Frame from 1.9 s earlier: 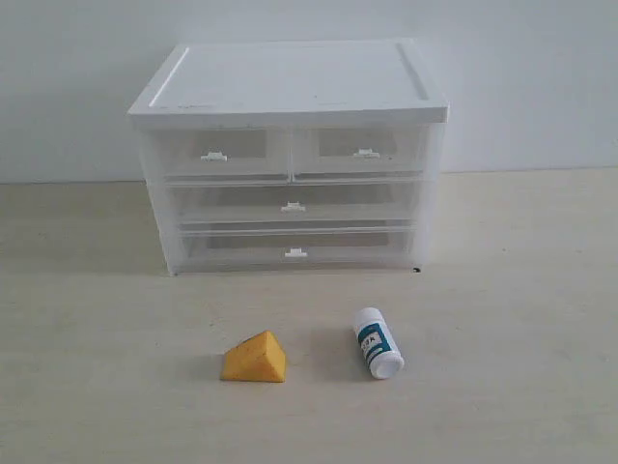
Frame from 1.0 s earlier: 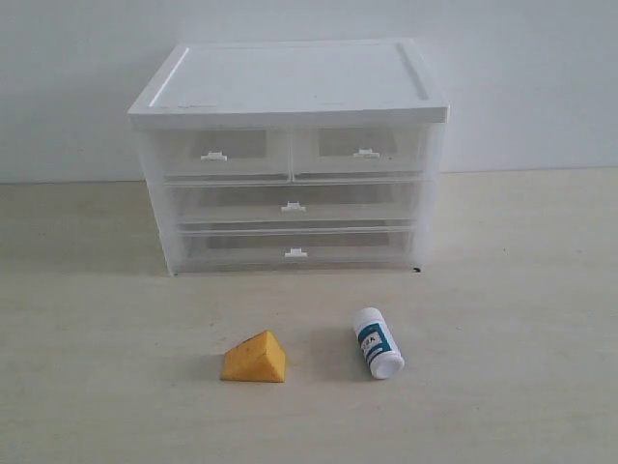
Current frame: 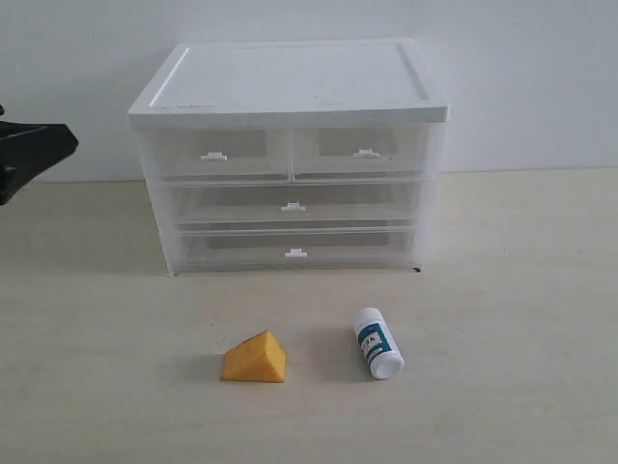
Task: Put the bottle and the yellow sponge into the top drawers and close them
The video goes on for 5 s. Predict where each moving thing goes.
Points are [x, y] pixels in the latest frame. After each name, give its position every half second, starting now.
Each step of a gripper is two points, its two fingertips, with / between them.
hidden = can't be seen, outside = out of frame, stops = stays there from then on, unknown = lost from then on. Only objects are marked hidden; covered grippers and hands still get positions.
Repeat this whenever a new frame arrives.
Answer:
robot's left gripper: [69, 132]/[70, 129] [150, 149]/[150, 147] [193, 156]/[194, 155] [190, 154]/[190, 153] [190, 150]/[190, 148] stops
robot's right gripper: outside [616, 132]/[616, 132] [475, 155]/[499, 173] [398, 138]/[419, 169] [338, 146]/[359, 176] [346, 151]/[360, 170] [346, 163]/[350, 166] [327, 204]/[327, 205] [339, 159]/[366, 191] [361, 139]/[378, 165] [362, 150]/[367, 156]

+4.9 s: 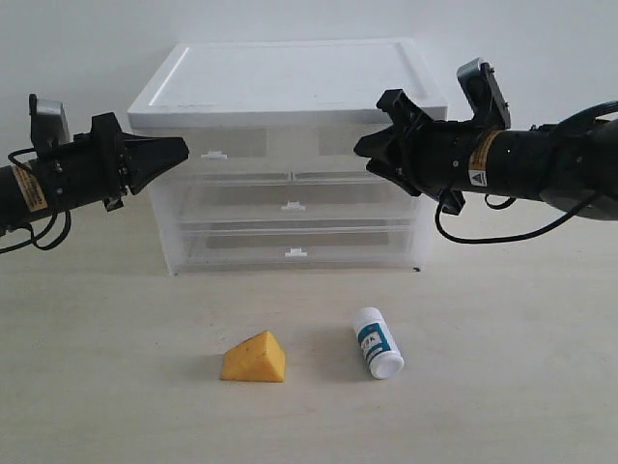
yellow sponge wedge: [256, 360] [256, 360] [256, 360] [256, 360] [256, 360] [256, 360] [256, 360] [256, 360] [246, 357] [222, 341] [209, 323]
small clear plastic drawer: [360, 152] [360, 152] [362, 166] [364, 177] stops
robot's right gripper: [356, 143]/[368, 159] [359, 158]/[362, 161] [361, 195]/[363, 198] [353, 202]/[357, 206] [322, 235]/[356, 263] [253, 369]/[297, 360] [223, 358]/[264, 306] [218, 376]/[249, 322] [234, 394]/[258, 344] [219, 369]/[234, 342] [184, 284]/[206, 257]

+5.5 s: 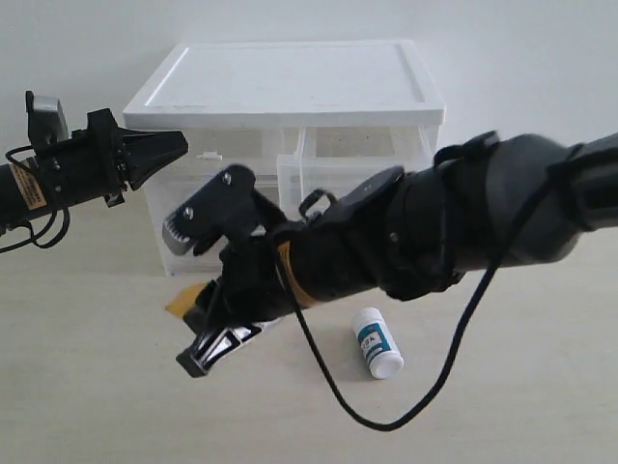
white bottle with teal label: [378, 343] [378, 343] [378, 343] [378, 343] [378, 343] [376, 344] [368, 320] [348, 194] [359, 95] [365, 150] [365, 152]
yellow sponge wedge: [198, 304] [224, 338] [250, 372] stops
robot's right gripper: [186, 318]/[209, 293] [218, 365]/[242, 341] [209, 316]/[238, 296] [314, 328]/[342, 314] [351, 322]/[400, 299] [368, 354]/[415, 329] [332, 363]/[357, 344] [287, 241]/[312, 210] [344, 117]/[366, 81] [351, 149]/[362, 113] [350, 155]/[365, 105]

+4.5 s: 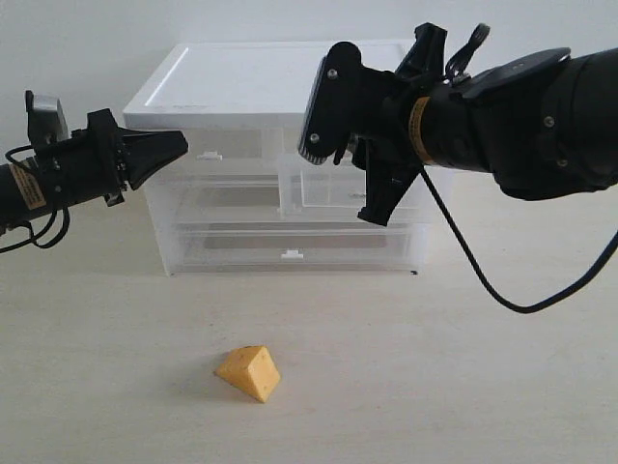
white bottle with teal label: [365, 150] [365, 152] [366, 163] [367, 170] [366, 159] [364, 147] hidden hidden hidden hidden hidden
small clear plastic drawer: [364, 177] [364, 177] [364, 177] [364, 176] [362, 167] [359, 156] stops
robot's left gripper: [188, 139]/[188, 137] [188, 139]/[188, 137] [188, 139]/[188, 137] [188, 139]/[188, 137] [188, 139]/[188, 137] [188, 139]/[188, 137] [188, 139]/[188, 137] [192, 162]/[195, 134] [228, 171]/[237, 146] [229, 170]/[241, 148] [230, 161]/[232, 158]
robot's right gripper: [351, 149]/[362, 113] [350, 155]/[365, 105] [349, 101]/[394, 71] [376, 215]/[377, 215] [381, 194]/[381, 194] [369, 162]/[369, 162] [374, 145]/[374, 145] stops

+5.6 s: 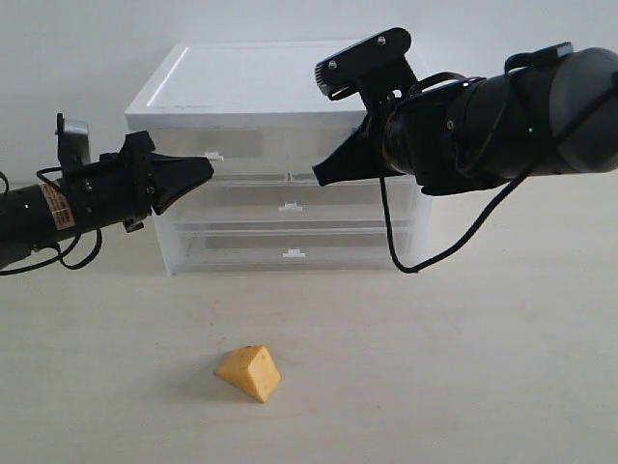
small clear plastic drawer: [215, 155] [217, 158] [218, 162] [217, 169] [210, 182] stops
robot's left gripper: [214, 168]/[215, 166] [216, 160]/[219, 151] [221, 166]/[223, 162] [219, 191]/[220, 187] [214, 216]/[215, 212] [224, 287]/[235, 264] [226, 369]/[244, 377] [243, 342]/[247, 408] [251, 298]/[260, 363] [257, 315]/[263, 379] [261, 328]/[267, 390]

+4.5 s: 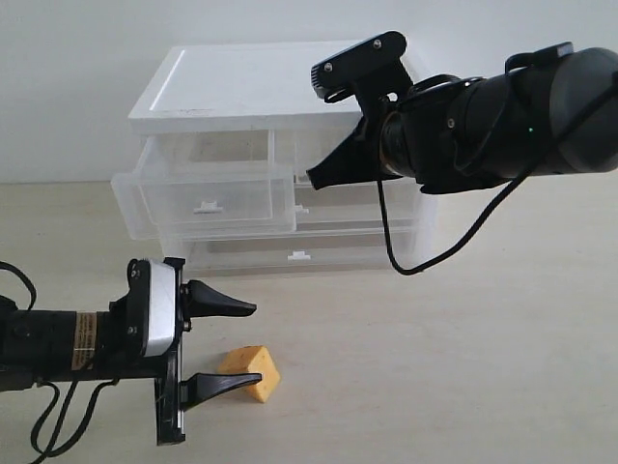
yellow sponge wedge: [250, 372] [250, 372] [250, 372] [250, 373] [252, 376] [259, 391] [238, 426] [238, 427] [241, 432] [247, 443] [243, 442]
robot's left gripper: [257, 315]/[263, 379] [261, 328]/[267, 390] [230, 288]/[248, 321] [246, 336]/[271, 360] [252, 346]/[288, 375] [256, 357]/[290, 382] [254, 379]/[257, 382] [199, 400]/[244, 442] [230, 396]/[268, 435] [254, 424]/[259, 431] [217, 415]/outside

